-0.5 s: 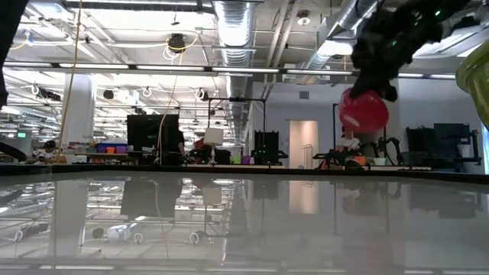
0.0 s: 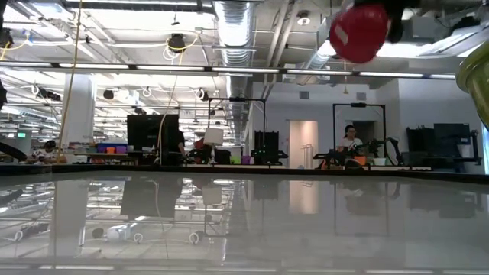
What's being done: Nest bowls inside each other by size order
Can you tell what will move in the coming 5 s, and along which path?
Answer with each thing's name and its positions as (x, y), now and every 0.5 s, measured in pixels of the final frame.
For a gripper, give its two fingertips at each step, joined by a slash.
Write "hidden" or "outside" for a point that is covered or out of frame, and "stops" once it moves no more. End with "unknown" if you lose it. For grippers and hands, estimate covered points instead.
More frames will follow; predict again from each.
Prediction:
small red bowl: (358, 33) (406, 24) (453, 15) (481, 9) hidden hidden hidden hidden hidden hidden hidden
large green bowl: (480, 84) (480, 84) (480, 84) (476, 87) (467, 96) (458, 104) (454, 102) stops
robot's left gripper: outside outside outside (187, 14)/outside (187, 17)/(192, 4) (186, 17)/(191, 5) (181, 23)/(186, 12) outside outside (131, 23)/(129, 4) (142, 61)/(139, 43)
robot's right gripper: (350, 19)/(350, 24) outside outside outside outside outside outside outside outside outside/(390, 14) (363, 32)/(359, 70)

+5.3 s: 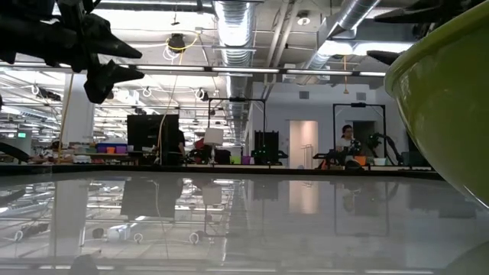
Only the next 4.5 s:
robot's left gripper: (142, 74)/(139, 56) (143, 74)/(142, 58) (140, 100)/(139, 86) (138, 108)/(139, 98) (127, 132)/(128, 123) stops
robot's right gripper: (366, 32)/(358, 67) (380, 23)/(372, 50) (386, 62)/(383, 86) (389, 91)/(389, 113) (391, 112)/(390, 131) (388, 128)/(388, 141) stops

